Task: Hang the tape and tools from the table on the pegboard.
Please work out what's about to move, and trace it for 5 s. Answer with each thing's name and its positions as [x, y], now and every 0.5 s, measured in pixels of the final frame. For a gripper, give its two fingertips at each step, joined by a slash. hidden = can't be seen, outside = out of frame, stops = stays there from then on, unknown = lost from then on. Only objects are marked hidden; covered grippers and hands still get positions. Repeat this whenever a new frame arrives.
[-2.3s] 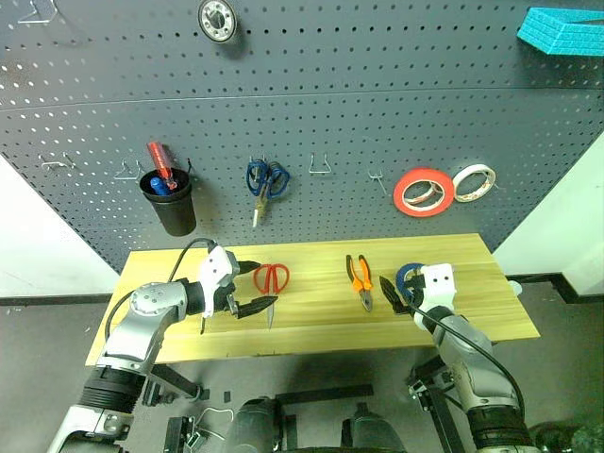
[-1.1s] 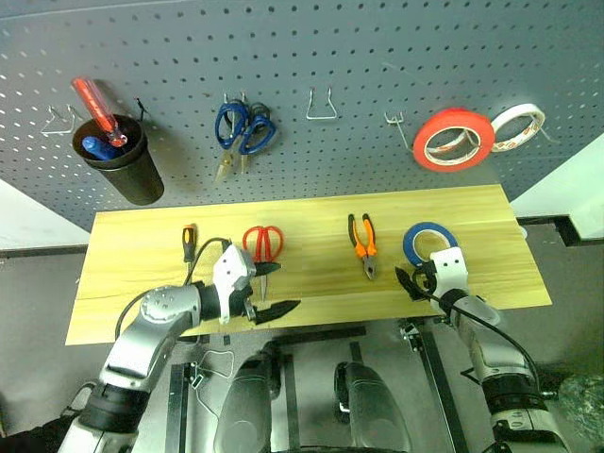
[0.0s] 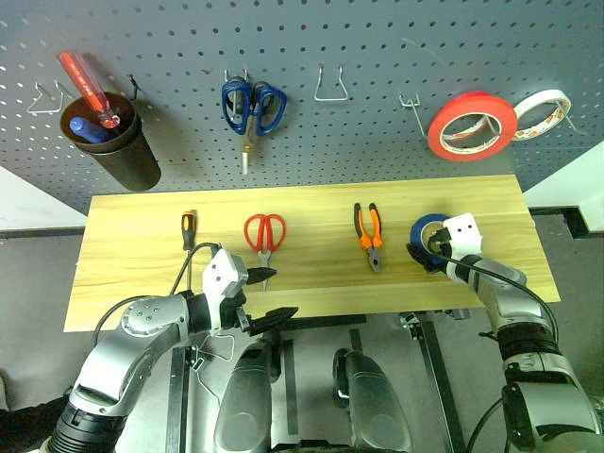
blue tape roll: [437, 237] [438, 237] [443, 241] [469, 243] [495, 195] [483, 151] [437, 159] [412, 147] [405, 138] [399, 136] [397, 134]
left gripper: [277, 272]/[298, 309] [278, 265]/[300, 302] [281, 252]/[304, 291] [294, 221]/[316, 261] [301, 194]/[323, 232] [296, 188]/[320, 225] [291, 187]/[316, 223] [288, 185]/[314, 221] [285, 184]/[312, 220] [280, 194]/[307, 229] [270, 216]/[297, 248]
right gripper: [407, 245]/[438, 236] [413, 247]/[434, 239] [421, 253]/[433, 247] [435, 255]/[451, 250] [449, 208]/[471, 203] [434, 168]/[457, 162] [399, 176]/[416, 170] [377, 165]/[394, 159] [369, 162]/[393, 155] [361, 174]/[396, 165] [357, 199]/[390, 191]

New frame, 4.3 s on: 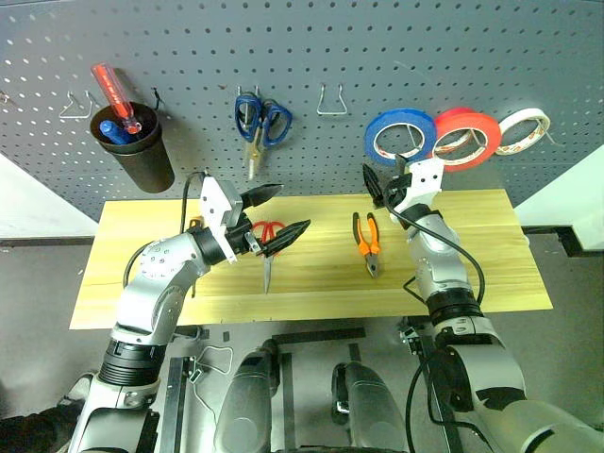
blue tape roll: [400, 137] [398, 134] [396, 132] [394, 130] [392, 128] [391, 125] [393, 123] [394, 121] stops
orange-handled pliers: [368, 243] [366, 241] [364, 239] [362, 238] [362, 237] [362, 235] [364, 232] [365, 229] [363, 227] [360, 218] [364, 212]
red scissors: [267, 249] [265, 248] [262, 246] [260, 245] [260, 245] [259, 244] stops
black and orange screwdriver: [195, 253] [192, 251] [189, 250] [187, 248] [186, 248] [185, 248] [184, 246] [183, 245] stops
left gripper: [283, 185]/[311, 221] [274, 207]/[301, 240] [265, 229]/[291, 259] [258, 246]/[284, 275] [260, 246]/[287, 275] [261, 246]/[288, 275] [260, 246]/[287, 275] [259, 246]/[287, 274] [261, 243]/[289, 271] [261, 239]/[289, 268] [266, 236]/[293, 266]
right gripper: [363, 164]/[398, 155] [359, 189]/[393, 181] [354, 214]/[387, 207] [350, 234]/[382, 228] [347, 235]/[379, 229] [345, 234]/[377, 229] [348, 233]/[378, 229] [350, 232]/[379, 229] [351, 235]/[376, 231] [357, 231]/[370, 224] [356, 225]/[372, 218]

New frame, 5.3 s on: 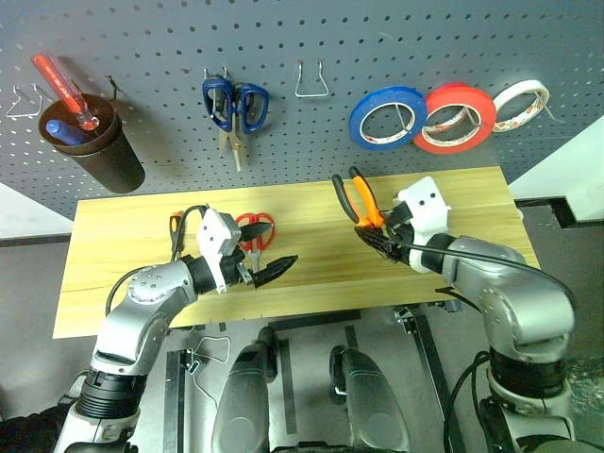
blue tape roll: [388, 118] [386, 121] [390, 125] [397, 127] [396, 127] [394, 127] [395, 126] [394, 126] [391, 125] [395, 125] [399, 126]
orange-handled pliers: [367, 212] [372, 84] [358, 23] [325, 25] [314, 36] [326, 40] [329, 47] [327, 61] [328, 76] [333, 77] [339, 77]
red scissors: [254, 241] [255, 242] [258, 243] [261, 242] [262, 241] [262, 240] [262, 240] [261, 240] [261, 240] [263, 239] [266, 238]
black and orange screwdriver: [177, 246] [179, 249] [184, 249] [188, 247] [188, 245] [189, 244] [189, 243] [188, 243] [187, 243] [190, 241] [193, 239]
left gripper: [273, 225]/[298, 256] [251, 197]/[281, 229] [222, 173]/[260, 206] [209, 169]/[251, 201] [211, 172]/[251, 203] [211, 173]/[252, 204] [212, 174]/[253, 205] [212, 174]/[253, 204] [213, 173]/[254, 204] [205, 198]/[246, 217] [197, 224]/[239, 229]
right gripper: [355, 228]/[377, 216] [350, 103]/[391, 75] [332, 35]/[381, 13] [301, 30]/[344, 18] [291, 39]/[330, 29] [305, 41]/[341, 32] [309, 50]/[344, 42] [302, 66]/[341, 57] [290, 71]/[351, 64] [303, 137]/[351, 119] [317, 204]/[350, 175]

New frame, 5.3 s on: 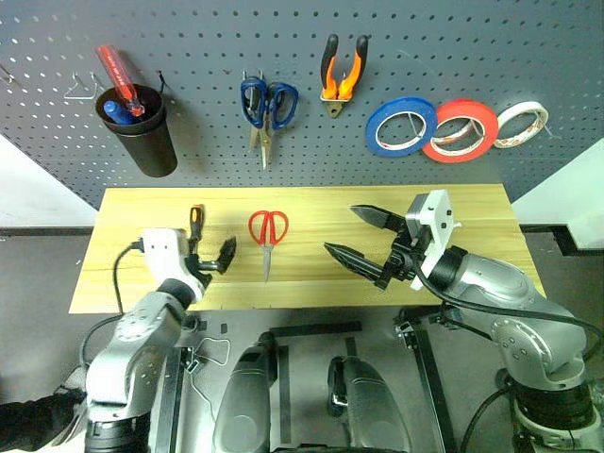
red scissors: [268, 238] [268, 238] [268, 239] [269, 239] [269, 240] [268, 241] [268, 240] [271, 239] [282, 230] [298, 205] [285, 172]
left gripper: [192, 240]/[234, 237] [229, 252]/[268, 251] [248, 251]/[284, 251] [250, 246]/[285, 246] [252, 247]/[286, 247] [257, 249]/[282, 249] [262, 249]/[274, 249] [264, 249]/[272, 250] [272, 240]/[281, 244] [284, 212]/[296, 221] [269, 180]/[283, 190]
right gripper: [325, 243]/[350, 208] [314, 243]/[342, 207] [310, 246]/[340, 210] [311, 245]/[342, 210] [311, 243]/[343, 208] [311, 241]/[344, 207] [312, 239]/[346, 206] [313, 237]/[347, 204] [314, 236]/[348, 203] stops

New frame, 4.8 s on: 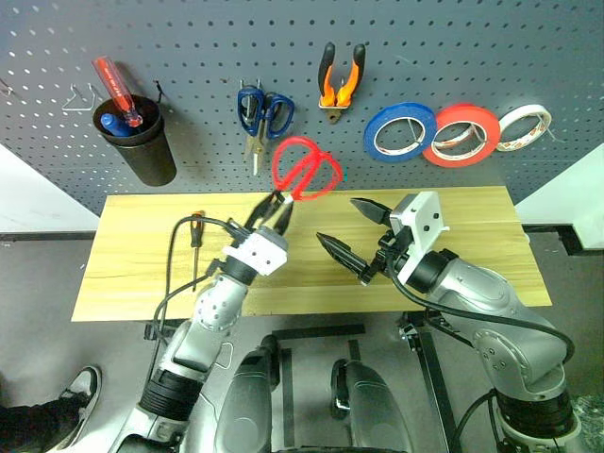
blue tape roll: [400, 132] [401, 132] [400, 132] [397, 132] [399, 132] [397, 132] [397, 132] [403, 126] [411, 111] stops
orange-handled pliers: [339, 83] [338, 83] [337, 83] [336, 84] [339, 84] [338, 85] [336, 85] [342, 75] [345, 55] [349, 51] [350, 50]
red scissors: [295, 182] [269, 156] [245, 136] [245, 131] [262, 127] [262, 127] [258, 128] [257, 118] [255, 105] stops
black and orange screwdriver: [196, 244] hidden hidden hidden hidden [197, 243] [196, 243] [193, 239] [190, 232] stops
left gripper: [279, 190]/[293, 200] [253, 165]/[268, 174] [229, 144]/[245, 154] [229, 140]/[245, 146] [214, 133]/[255, 153] [193, 209]/[232, 225] [148, 218]/[192, 215] [151, 229]/[193, 228] [154, 224]/[197, 222] [169, 229]/[210, 228] [186, 229]/[195, 229]
right gripper: [316, 233]/[350, 199] [316, 233]/[350, 199] [316, 231]/[349, 198] [316, 232]/[349, 197] [315, 232]/[348, 196] [314, 235]/[347, 197] [312, 242]/[343, 204] [313, 264]/[342, 226] [320, 277]/[348, 239] [326, 283]/[355, 245] [326, 288]/[356, 250]

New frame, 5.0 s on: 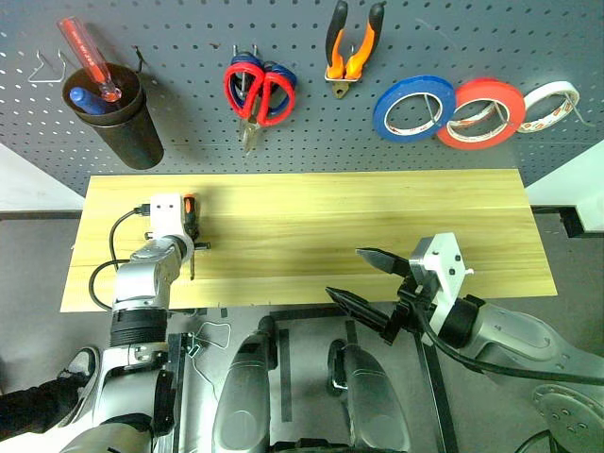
blue tape roll: [414, 109] [414, 109] [412, 117] [396, 149] [397, 163] [393, 162] [397, 152] [393, 141] [391, 135] [382, 153] [367, 182]
orange-handled pliers: [350, 50] [349, 50] [348, 61] [340, 105] [344, 120] [341, 119] [344, 108] [335, 96] [331, 89] [327, 111] [318, 149]
red scissors: [257, 103] [250, 103] [257, 109] [266, 142] [278, 154] [275, 154] [272, 143] [258, 136] [257, 131] [258, 152] [259, 181]
black and orange screwdriver: [191, 230] [196, 225] [244, 233] [248, 184] [163, 90] [145, 42] [131, 33] [129, 46] [142, 109] [165, 127] [183, 167]
left gripper: [186, 229]/[195, 229] [191, 221]/[201, 221] [240, 231]/[251, 233] [239, 184]/[253, 189] [148, 93]/[175, 96] [133, 31]/[157, 37] [119, 22]/[142, 27] [107, 29]/[141, 37] [59, 11]/[146, 26] [173, 0]/[321, 0] [234, 172]/[280, 197]
right gripper: [326, 288]/[356, 250] [324, 283]/[353, 246] [320, 257]/[348, 219] [323, 237]/[350, 200] [319, 236]/[346, 196] [314, 247]/[340, 207] [325, 266]/[349, 226] [340, 279]/[365, 239] [346, 281]/[370, 242] [326, 247]/[352, 211] [378, 277]/[413, 262]

